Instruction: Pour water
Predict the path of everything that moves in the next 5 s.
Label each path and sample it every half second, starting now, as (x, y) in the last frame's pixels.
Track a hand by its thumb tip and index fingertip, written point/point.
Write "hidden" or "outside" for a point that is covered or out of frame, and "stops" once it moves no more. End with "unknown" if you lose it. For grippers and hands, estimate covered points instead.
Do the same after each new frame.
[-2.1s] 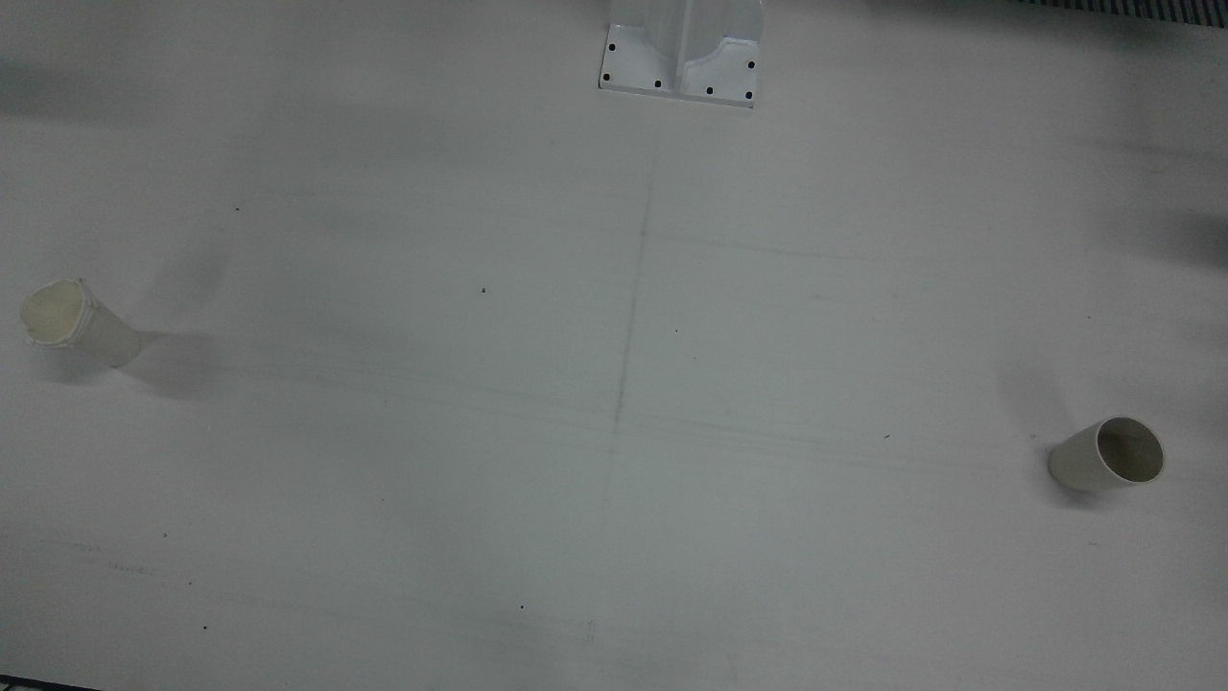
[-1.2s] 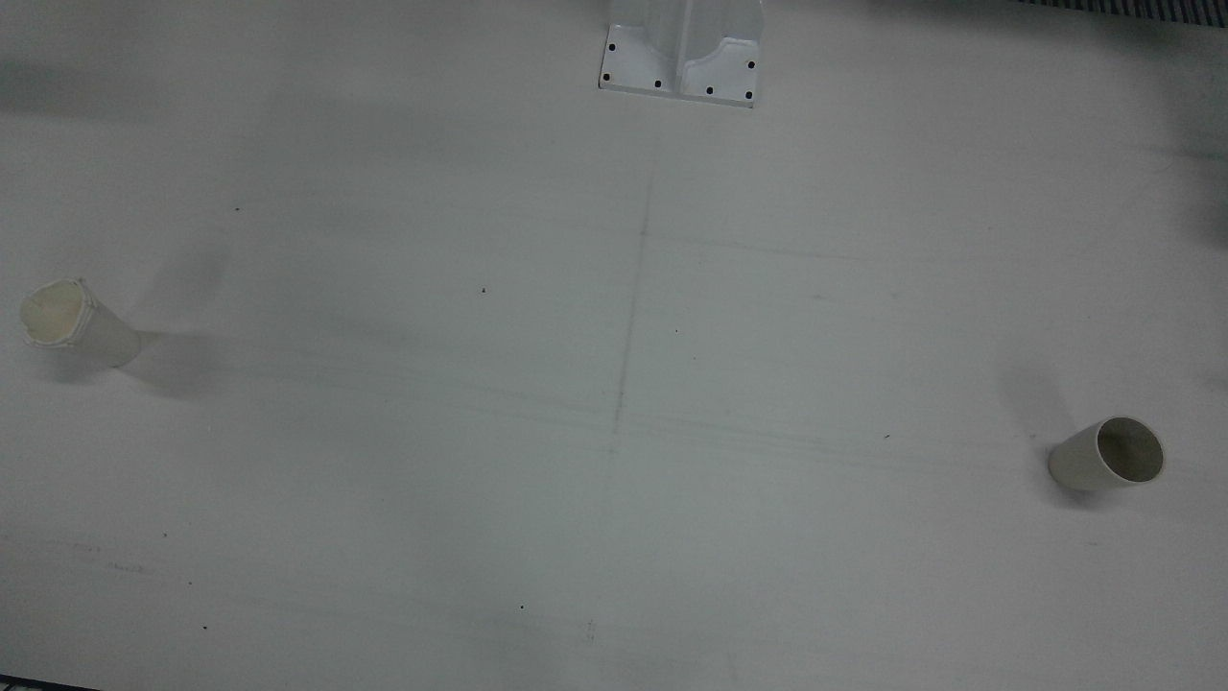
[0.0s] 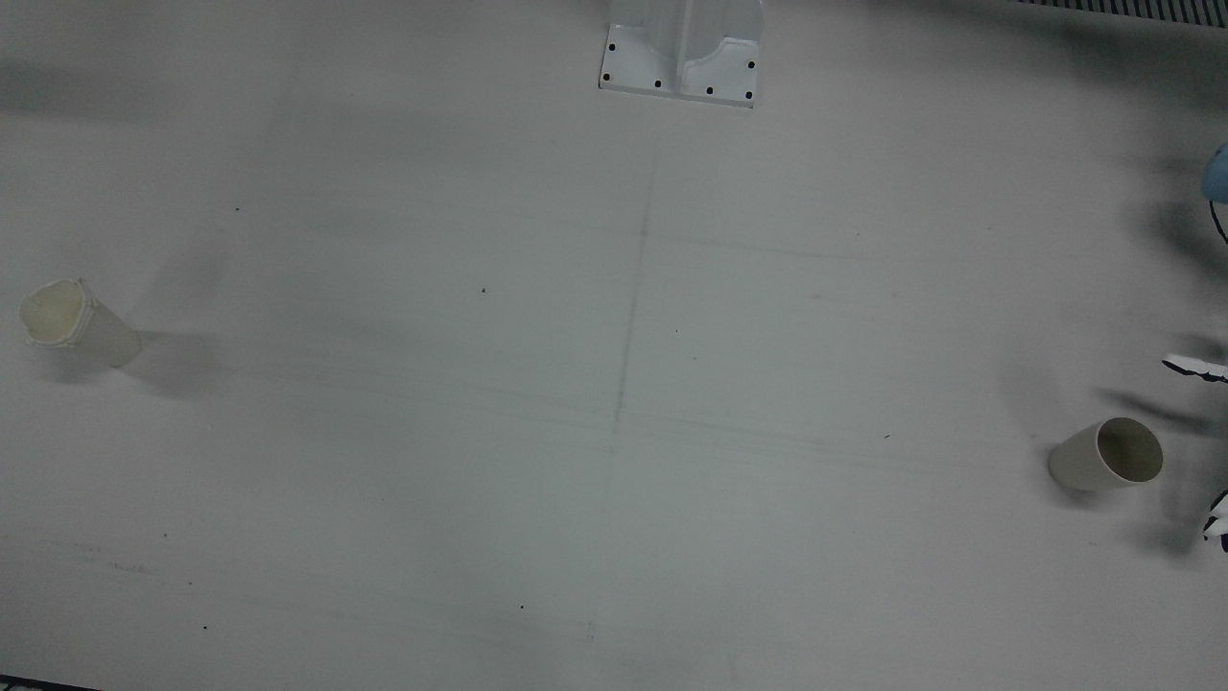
beige cylindrical cup: (1107, 455) (1107, 455) (1107, 454) (1102, 449) (1098, 443) (1105, 438) (1124, 435) (1116, 425) (1108, 414) (1103, 406) (1115, 413)
right robot hand: (1163, 359)/(1207, 532) (1119, 370)/(1155, 531) (1077, 380)/(1106, 527) (1059, 385)/(1090, 501) (1042, 389)/(1075, 475) (1041, 403)/(1075, 463) (1059, 426)/(1091, 466) (1047, 414)/(1083, 455) (1035, 402)/(1074, 443) (1027, 393)/(1069, 435) (1040, 401)/(1082, 443)

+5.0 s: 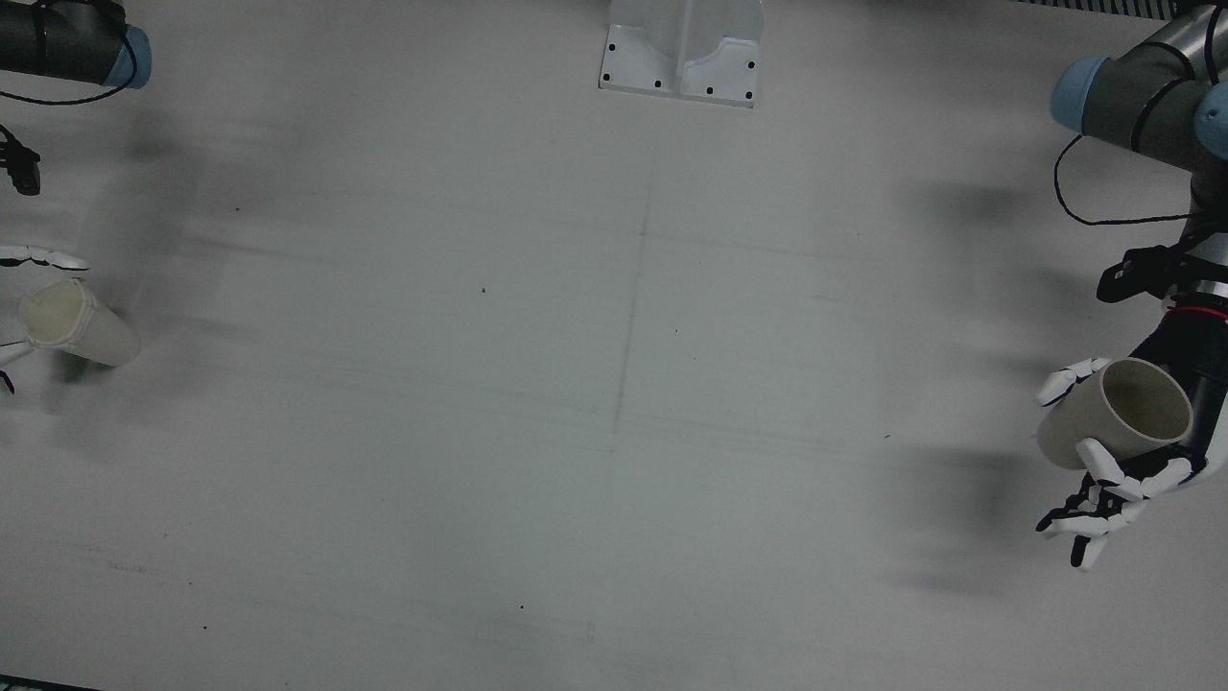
translucent white plastic cup: (81, 324) (80, 321) (77, 322) (73, 324) (69, 326) (56, 319) (43, 311) hidden hidden hidden (242, 131)
beige cylindrical cup: (1115, 413) (1146, 405) (1149, 404) (1153, 402) (1157, 401) (1168, 396) (1180, 391) (1058, 373) (904, 352) (728, 324) (658, 317)
left robot hand: (88, 265)/(33, 345) (111, 275)/(53, 346) (107, 279)/(49, 351) (102, 283)/(45, 357) (98, 288)/(41, 362) (94, 296)/(43, 354) (91, 304)/(46, 345) outside outside outside (267, 115)/(248, 155)
right robot hand: (1040, 401)/(1082, 443) (1071, 393)/(1115, 434) (1075, 392)/(1121, 432) (1080, 390)/(1126, 430) (1084, 388)/(1132, 428) (1099, 383)/(1149, 423) (1115, 377)/(1167, 418) (997, 359)/(1032, 399) (844, 336)/(859, 377) (710, 292)/(681, 344) (656, 277)/(608, 335)

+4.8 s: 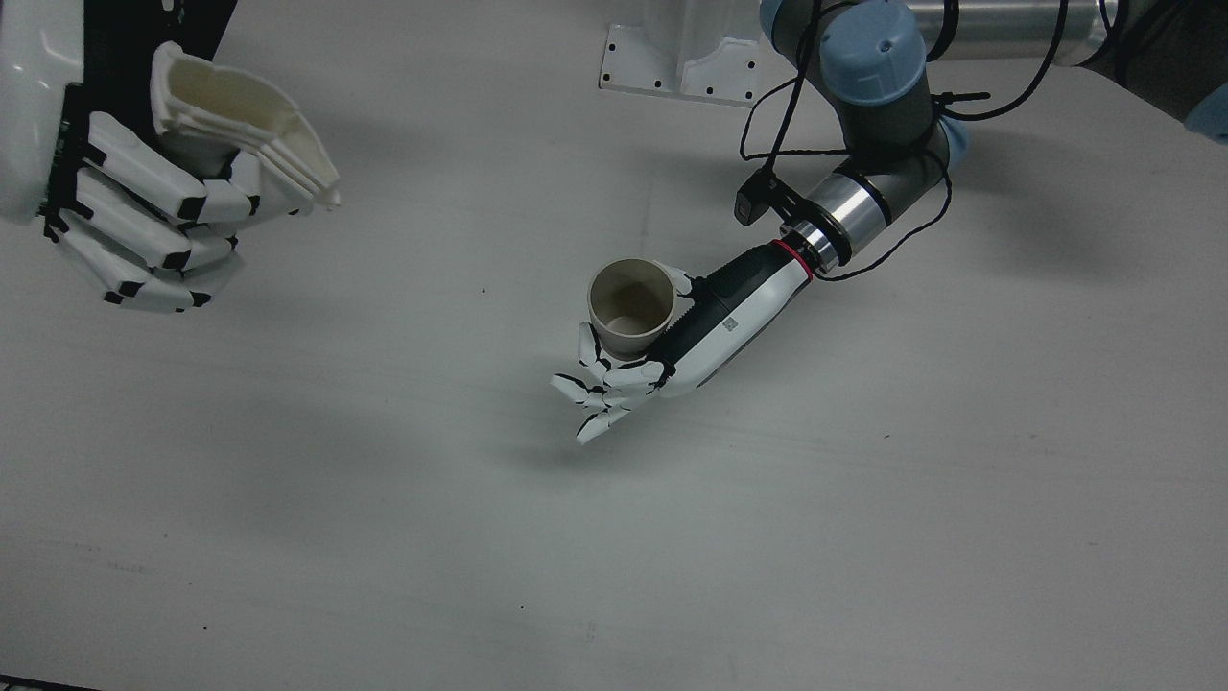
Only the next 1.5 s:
beige cylindrical cup: (631, 309) (690, 326) (749, 342) (808, 359)
right robot hand: (639, 267)/(583, 326) (676, 289)/(638, 345) (713, 311)/(692, 363) (750, 334)/(747, 382)

